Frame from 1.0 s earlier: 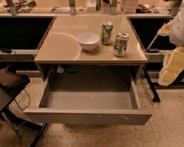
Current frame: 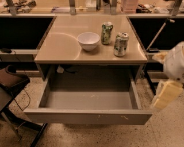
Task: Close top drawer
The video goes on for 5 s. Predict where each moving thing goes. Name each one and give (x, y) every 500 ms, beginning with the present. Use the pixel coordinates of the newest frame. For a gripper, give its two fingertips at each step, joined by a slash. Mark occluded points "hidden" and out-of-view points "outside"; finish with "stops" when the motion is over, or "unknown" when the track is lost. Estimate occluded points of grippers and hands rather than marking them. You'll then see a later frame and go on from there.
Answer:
gray top drawer: (89, 95) (89, 95) (89, 95) (89, 95) (89, 94) (90, 90) (90, 85) (90, 80) (89, 77) (90, 74) (90, 71)
white robot gripper with yellow fingers: (153, 57)/(154, 109) (145, 82)/(147, 123) (137, 106)/(139, 137) (132, 121)/(133, 146) (130, 119)/(132, 146) (131, 113)/(132, 146) (133, 108)/(130, 143) (133, 105)/(130, 140) (133, 100)/(128, 132) (127, 91)/(122, 120) (123, 86)/(117, 115)

